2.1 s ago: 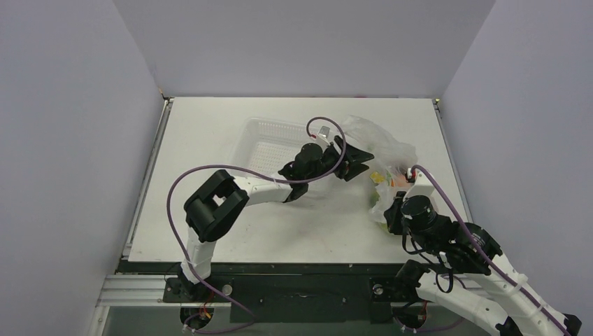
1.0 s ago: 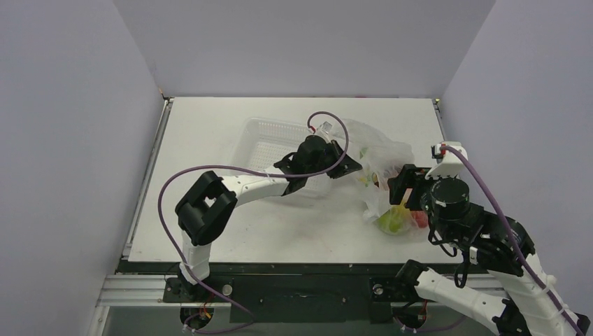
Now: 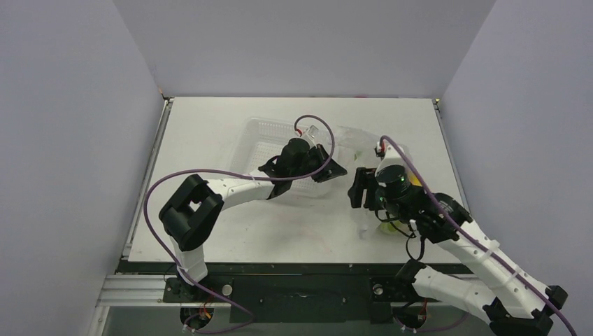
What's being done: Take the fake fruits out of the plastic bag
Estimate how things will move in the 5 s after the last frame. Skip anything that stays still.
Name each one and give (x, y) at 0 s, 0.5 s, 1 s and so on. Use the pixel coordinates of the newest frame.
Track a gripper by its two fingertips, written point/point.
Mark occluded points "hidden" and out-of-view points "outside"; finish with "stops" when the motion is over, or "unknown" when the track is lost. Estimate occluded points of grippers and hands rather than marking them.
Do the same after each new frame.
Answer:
translucent plastic bag: (383, 182) (382, 185) (382, 184) (383, 182) (387, 177) (399, 164) (383, 177) (386, 179) (387, 182) (385, 184) (380, 188)
red fake fruit: hidden (417, 218) (417, 218) (417, 218) (414, 207) (407, 187) hidden (398, 209) (395, 212) (392, 215) (387, 219)
fake orange: hidden hidden hidden hidden (385, 188) (397, 175) (372, 172) (369, 174) (369, 175) (367, 178) (361, 183)
yellow-green fake citrus: hidden hidden hidden hidden (374, 200) (388, 191) (381, 188) (382, 190) (388, 194) (389, 199) (384, 204)
dark red fake grapes: hidden hidden hidden hidden hidden hidden (387, 163) (385, 166) (383, 168) (380, 171) (376, 173)
green fake fruit: (393, 221) (395, 221) (395, 221) (395, 221) (394, 216) (408, 200) (412, 210) (413, 211) (411, 211) (409, 213) (406, 217)
yellow fake fruit: (414, 182) hidden hidden hidden (395, 183) (403, 172) (403, 186) (404, 190) (403, 195) (401, 197) (397, 194)
robot's left gripper: (346, 172)/(346, 172) (344, 177)/(344, 177) (342, 177)/(342, 177) (340, 178)/(340, 178) (332, 185)/(332, 185) (341, 178)/(341, 178) (333, 173)/(341, 172) (367, 187)/(374, 190) (369, 180)/(375, 182) (369, 193)/(375, 196) (356, 186)/(364, 189)
robot's right gripper: (350, 192)/(368, 192) (360, 173)/(386, 171) (362, 182)/(386, 179) (398, 166)/(398, 166) (420, 142)/(420, 142) (433, 100)/(433, 100) (397, 163)/(397, 163) (390, 150)/(390, 150) (387, 153)/(387, 153) (388, 154)/(388, 154) (381, 156)/(381, 156)

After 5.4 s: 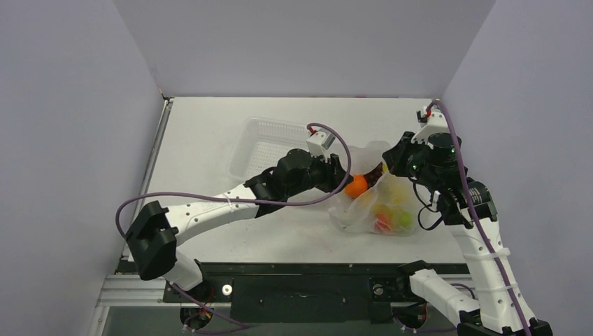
translucent plastic bag: (375, 190) (374, 190) (377, 195) (383, 198) (385, 198) (385, 197) (380, 196) stops
red fake fruit: (383, 223) (382, 223) (384, 229) (393, 233) (398, 233) (391, 224) (362, 198) (345, 192) (302, 162) (299, 180) (306, 182)
dark red fake grapes: (373, 175) (375, 177) hidden hidden hidden hidden (379, 189) stops
yellow fake fruit: (395, 192) (394, 194) (396, 200) (402, 205) (404, 207) (403, 206) (397, 199) (398, 195) stops
robot's left gripper: (345, 175)/(352, 178) (371, 196)/(376, 199) (376, 206)/(384, 210) (383, 220)/(392, 226) (387, 225)/(397, 232) (379, 224)/(389, 230) (362, 209)/(372, 216) (342, 192)/(351, 200) (287, 160)/(299, 160) (291, 181)/(303, 179) (299, 179)/(314, 178)
robot's right gripper: (383, 154)/(383, 154) (385, 154)/(385, 154) (387, 161)/(387, 161) (390, 168)/(390, 168) (391, 172)/(391, 172) (390, 170)/(390, 170) (403, 167)/(403, 167) (420, 167)/(420, 167) (421, 167)/(421, 167) (419, 166)/(419, 166) (415, 165)/(415, 165)

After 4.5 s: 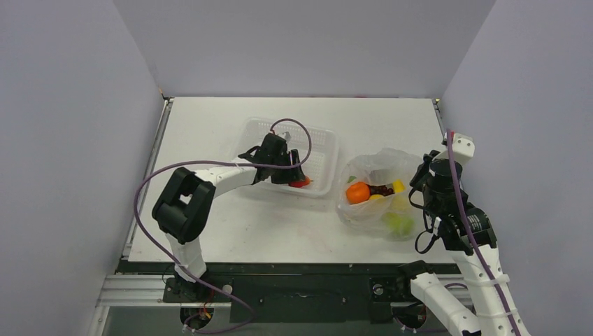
translucent plastic bag: (380, 193) (378, 193) (375, 194) (371, 200) stops
red fake fruit: (299, 181) (307, 182) (311, 184) (311, 184) (311, 184) (311, 184) hidden (311, 184) (311, 184) (311, 184) hidden
yellow fake fruit: (398, 194) (398, 193) (396, 189) (394, 206) stops
robot's left gripper: (291, 181)/(303, 179) (299, 179)/(314, 177) (301, 168)/(316, 170) (343, 209)/(353, 220) (350, 214)/(361, 223) (350, 194)/(362, 205) (359, 189)/(367, 193) (353, 191)/(367, 197) (351, 194)/(366, 200) (356, 201)/(361, 204) (361, 203)/(362, 204)
robot's right gripper: (418, 166)/(418, 166) (415, 165)/(415, 165) (403, 164)/(403, 164) (387, 184)/(387, 184) (389, 193)/(389, 193) stops

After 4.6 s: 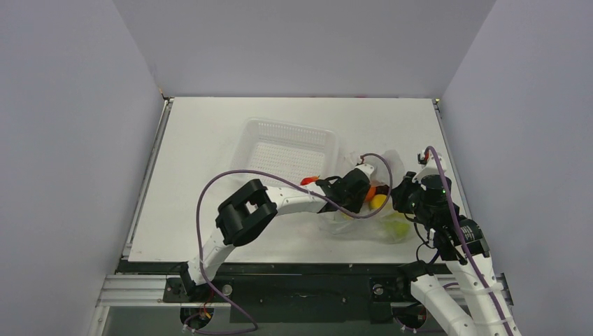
fake orange: (367, 193) (368, 193) (369, 192) (364, 195) hidden (364, 196) (357, 189) (332, 165) (299, 165) (290, 177) (292, 178)
robot's left gripper: (356, 203)/(360, 205) (363, 202)/(364, 203) (359, 193)/(368, 199) (356, 181)/(373, 188) (358, 184)/(369, 188) (359, 195)/(368, 200) (354, 192)/(362, 196) (327, 164)/(335, 166) (296, 161)/(306, 163) (286, 176)/(296, 178) (288, 178)/(303, 181)

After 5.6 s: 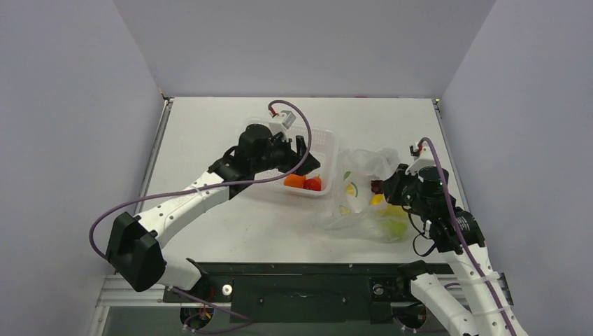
yellow-green fake citrus: (379, 201) (369, 212) (361, 215) (356, 213) (353, 213) (349, 214) (344, 211) (327, 202) (296, 188) (271, 177) (272, 180)
dark red fake grapes: (379, 187) (367, 191) (365, 195) stops
green fake fruit: (394, 228) (378, 237) stops
yellow fake fruit: (394, 210) (385, 214) stops
robot's left gripper: (305, 160)/(319, 164) (342, 193)/(353, 200) (349, 206)/(360, 211) (359, 202)/(372, 209) (351, 210)/(364, 218) (349, 211)/(357, 217) (353, 203)/(362, 209) (327, 170)/(336, 172) (280, 154)/(289, 153) (271, 172)/(280, 171) (271, 173)/(283, 172)
robot's right gripper: (380, 184)/(380, 184) (362, 173)/(362, 173) (372, 184)/(372, 184) stops

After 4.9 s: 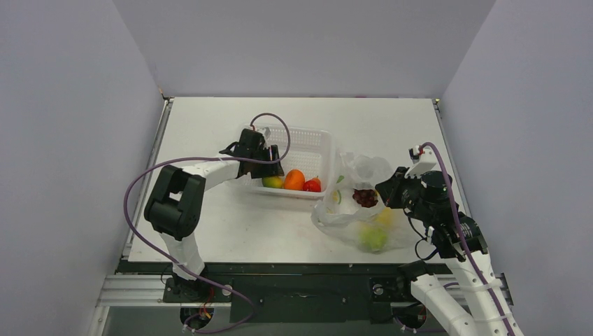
yellow-green fake citrus: (272, 180) (270, 179) (258, 178) stops
dark red fake grapes: (365, 198) (365, 198) (364, 196) (365, 194) (363, 189) (359, 187) hidden hidden hidden hidden hidden
green fake fruit: (373, 239) (373, 239) (373, 239) (374, 239) (378, 238) (377, 238) (381, 242) (392, 239) stops
yellow fake fruit: (385, 217) (385, 217) (384, 215) (385, 214) (385, 209) (376, 207) (378, 205) (385, 212) (385, 207) (383, 203) (381, 200)
robot's left gripper: (270, 175)/(282, 173) (269, 161)/(282, 160) (302, 166)/(312, 169) (351, 203)/(357, 209) (357, 205)/(360, 207) (359, 202)/(364, 205) (368, 228)/(375, 233) (372, 235)/(383, 244) (375, 236)/(375, 237) (374, 230)/(374, 230) (377, 216)/(384, 219)
robot's right gripper: (375, 186)/(375, 186) (375, 185)/(375, 185) (372, 181)/(372, 181) (373, 180)/(373, 180) (372, 159)/(372, 159) (375, 157)/(375, 157) (386, 178)/(386, 178) (389, 188)/(389, 188) stops

